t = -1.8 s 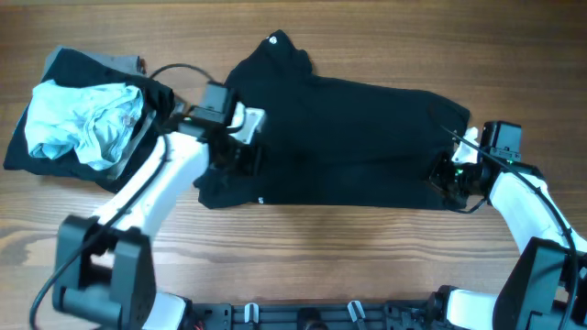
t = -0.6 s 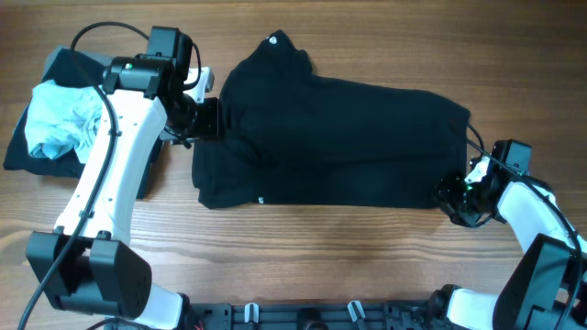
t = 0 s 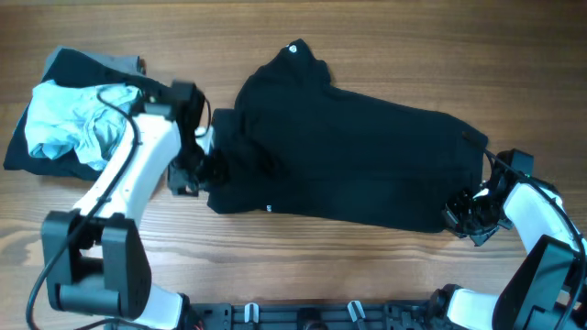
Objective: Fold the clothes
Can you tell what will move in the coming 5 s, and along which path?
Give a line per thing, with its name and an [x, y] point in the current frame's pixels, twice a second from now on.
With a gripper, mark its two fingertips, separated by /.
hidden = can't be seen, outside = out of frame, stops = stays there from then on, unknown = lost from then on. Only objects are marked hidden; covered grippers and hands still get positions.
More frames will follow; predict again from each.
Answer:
black T-shirt: [341, 154] [348, 161] [349, 164] [349, 164] [349, 164] [349, 164] [335, 170] stops
robot's left gripper: [200, 195]/[228, 191] [226, 218]/[226, 218] [208, 237]/[224, 230] [227, 215]/[228, 215] [197, 224]/[202, 221] [219, 213]/[234, 206] [203, 226]/[204, 225] [197, 205]/[209, 197] [226, 66]/[242, 65] [289, 53]/[314, 65] [299, 70]/[299, 70]
robot's right gripper: [446, 225]/[446, 226] [457, 230]/[457, 231] [460, 234]/[462, 236] [460, 232]/[462, 234] [458, 232]/[459, 234] [458, 230]/[460, 232] [455, 229]/[457, 231] [463, 190]/[483, 212] [468, 140]/[489, 162] [467, 141]/[487, 163] [465, 144]/[485, 166]

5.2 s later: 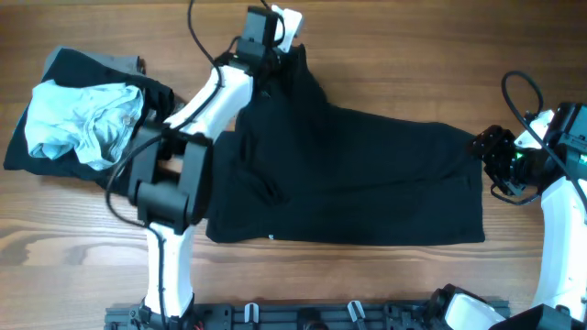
robot's left gripper: [297, 56]/[297, 56] [288, 131]/[294, 134] [275, 103]/[290, 108] [263, 132]/[263, 132] [283, 108]/[292, 112] [299, 109]/[309, 113] [318, 120]/[318, 120] [352, 143]/[363, 150] [297, 128]/[311, 134] [299, 157]/[299, 157] [278, 132]/[278, 132]

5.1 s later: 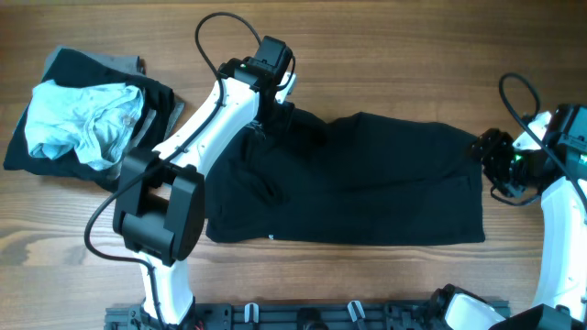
robot's left gripper: [275, 127]/[275, 127] [277, 117]/[277, 117] [278, 117]/[278, 117] [278, 118]/[278, 118] [253, 125]/[253, 125] [225, 161]/[226, 161] [235, 161]/[254, 163] [247, 159]/[247, 159] [245, 157]/[246, 157] [245, 158]/[245, 158] [246, 149]/[246, 149]
robot's right gripper: [464, 148]/[484, 169] [472, 127]/[493, 142] [479, 126]/[501, 145] [472, 131]/[473, 131] [483, 138]/[483, 139] [489, 159]/[490, 160] [482, 145]/[499, 165] [480, 148]/[498, 167] [457, 140]/[480, 155] [454, 150]/[465, 158] [452, 144]/[469, 157]

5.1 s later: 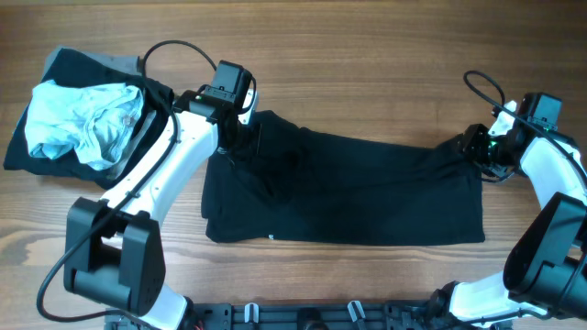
robot's right gripper: [453, 145]/[468, 156] [450, 138]/[462, 146] [447, 153]/[451, 156] [451, 142]/[464, 152] [445, 144]/[460, 155] [443, 150]/[459, 160] [457, 169]/[457, 170] [454, 149]/[469, 159] [446, 140]/[459, 151] [452, 141]/[458, 146] [459, 144]/[459, 144]

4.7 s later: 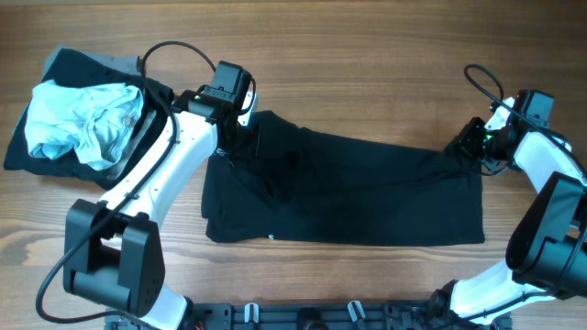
robot's left gripper: [245, 149]/[245, 149] [245, 148]/[245, 148] [221, 143]/[221, 143] [218, 173]/[218, 173] [221, 166]/[221, 166] [224, 161]/[224, 161] stops
robot's right gripper: [455, 142]/[456, 143] [476, 141]/[477, 141] [475, 148]/[475, 148] [479, 176]/[479, 177] [465, 144]/[483, 160] [444, 163]/[451, 168] [441, 169]/[450, 176] [435, 172]/[444, 178] [436, 177]/[447, 186] [441, 180]/[441, 180] [457, 173]/[457, 173]

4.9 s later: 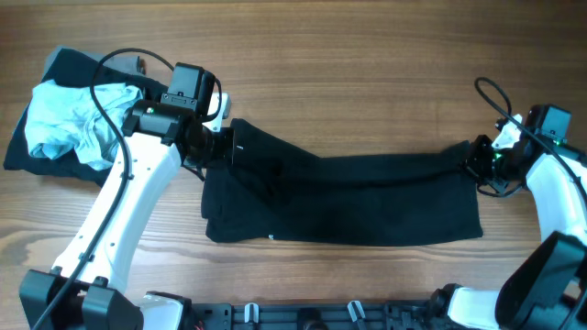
black T-shirt: [337, 193] [333, 198] [331, 201] [329, 200] [325, 200] [324, 200] [328, 201] [329, 201] [316, 197] [298, 191] [281, 186]
robot's left gripper: [225, 156]/[225, 156] [215, 176]/[215, 176] [207, 193]/[213, 193] [216, 166]/[226, 166] [218, 191]/[218, 191] [184, 180]/[188, 179] [240, 176]/[240, 176] [212, 162]/[224, 162] [264, 193]/[264, 194] [215, 171]/[215, 171] [202, 158]/[212, 156]
robot's right gripper: [458, 164]/[458, 164] [462, 207]/[462, 208] [461, 207]/[468, 214] [456, 174]/[476, 194] [448, 170]/[470, 192] [453, 187]/[482, 215] [470, 175]/[492, 201] [476, 163]/[500, 190] [475, 163]/[500, 192] [442, 175]/[467, 199] [399, 187]/[419, 201]

